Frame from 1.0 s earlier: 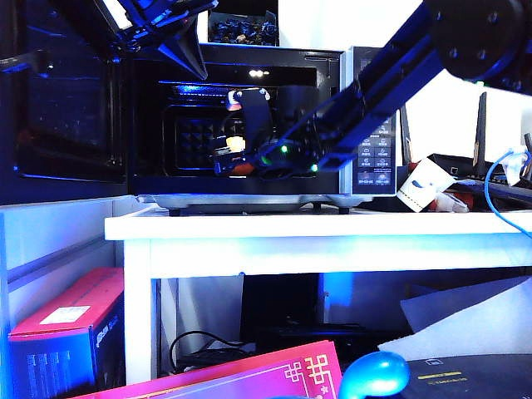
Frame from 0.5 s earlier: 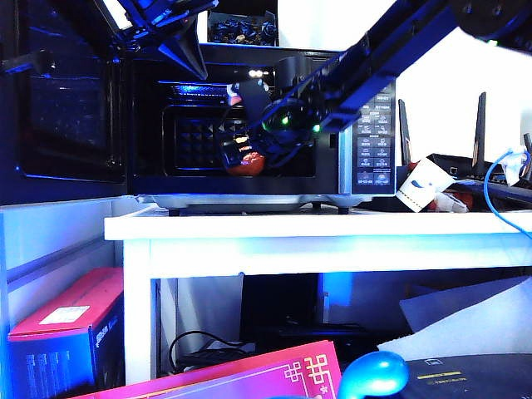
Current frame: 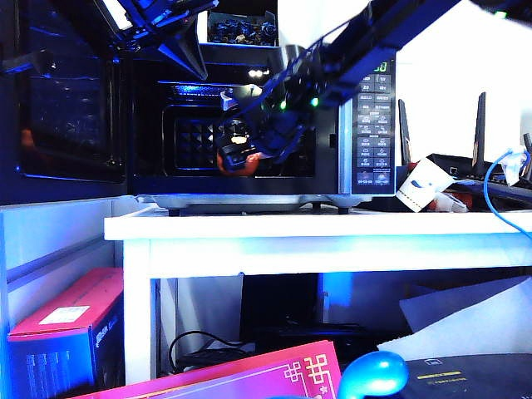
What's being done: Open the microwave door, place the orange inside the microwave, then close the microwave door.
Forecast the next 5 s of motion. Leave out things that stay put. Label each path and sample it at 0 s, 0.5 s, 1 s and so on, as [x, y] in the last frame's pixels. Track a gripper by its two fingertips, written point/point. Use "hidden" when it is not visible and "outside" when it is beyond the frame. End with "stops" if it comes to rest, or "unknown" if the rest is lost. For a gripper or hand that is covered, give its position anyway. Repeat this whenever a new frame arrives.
black microwave door: [61, 101] [61, 101] [61, 101] [61, 101] [63, 101] [64, 101] [140, 98] [206, 98] [230, 102] [234, 110] [233, 114]
robot's left gripper: [209, 76]/[209, 76] [209, 76]/[209, 76] [210, 74]/[210, 74] outside outside outside outside outside outside [271, 7]/[271, 7] [285, 33]/[285, 33]
robot's right gripper: [222, 167]/[258, 157] [235, 165]/[269, 152] [249, 165]/[283, 155] [251, 90]/[288, 83] outside outside outside outside outside outside outside

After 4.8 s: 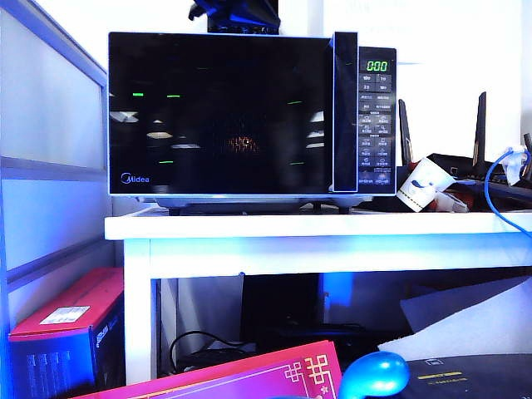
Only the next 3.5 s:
robot's left gripper: [283, 20]/[283, 20] [281, 45]/[281, 45] [264, 42]/[264, 42] outside outside outside outside outside
robot's right gripper: outside outside outside outside outside outside outside [512, 23]/[513, 23]

